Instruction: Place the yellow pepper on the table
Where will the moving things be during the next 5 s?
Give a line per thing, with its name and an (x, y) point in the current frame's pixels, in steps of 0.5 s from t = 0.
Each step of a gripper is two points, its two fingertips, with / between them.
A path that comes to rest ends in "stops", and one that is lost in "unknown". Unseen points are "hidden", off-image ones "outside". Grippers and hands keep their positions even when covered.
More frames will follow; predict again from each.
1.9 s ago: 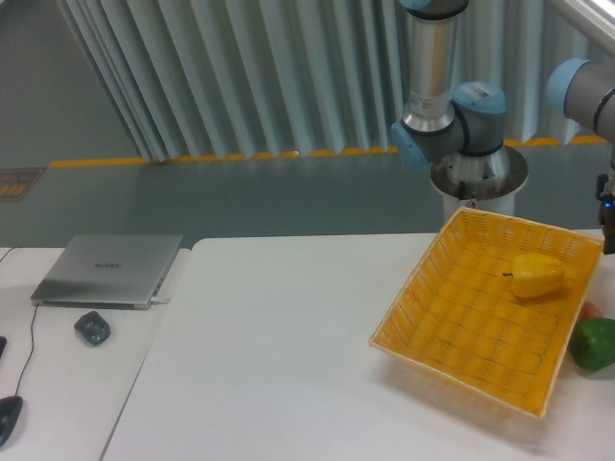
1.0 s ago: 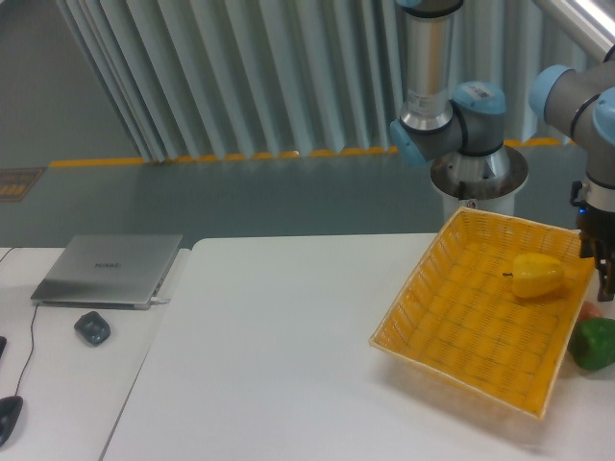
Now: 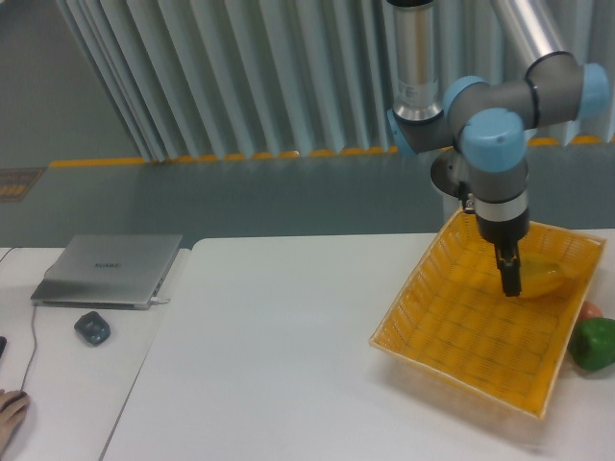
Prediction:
yellow bell pepper: (537, 276) (537, 276) (537, 276) (537, 276) (537, 276) (538, 276) (540, 280) (537, 288) (525, 299) (514, 306) (511, 306)
gripper: (508, 295)/(501, 255) (527, 290)/(525, 246) (533, 288)/(533, 245) (533, 289)/(535, 245) (529, 288)/(531, 245) (534, 298)/(535, 255) (535, 297)/(535, 259) (540, 293)/(539, 266) (528, 298)/(526, 271) (555, 297)/(547, 271) (541, 298)/(519, 262)

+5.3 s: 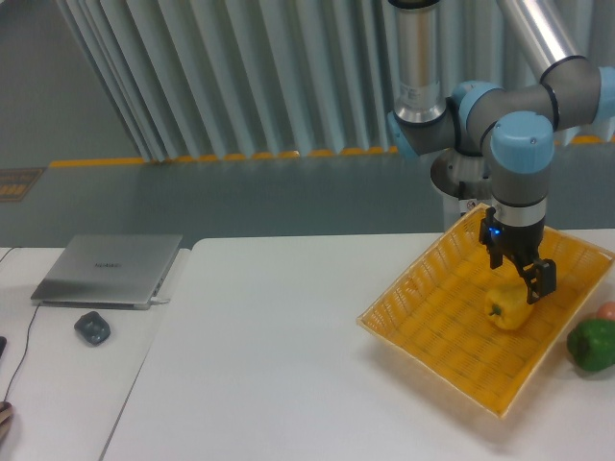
yellow bell pepper: (510, 306) (508, 306) (506, 306) (505, 307) (510, 301) (514, 287) (566, 299) hidden hidden hidden hidden
gripper: (532, 301)/(495, 270) (527, 306)/(488, 278) (527, 313)/(488, 286) (521, 324)/(487, 299) (519, 318)/(496, 302) (521, 298)/(497, 282) (608, 316)/(575, 300) outside outside outside outside

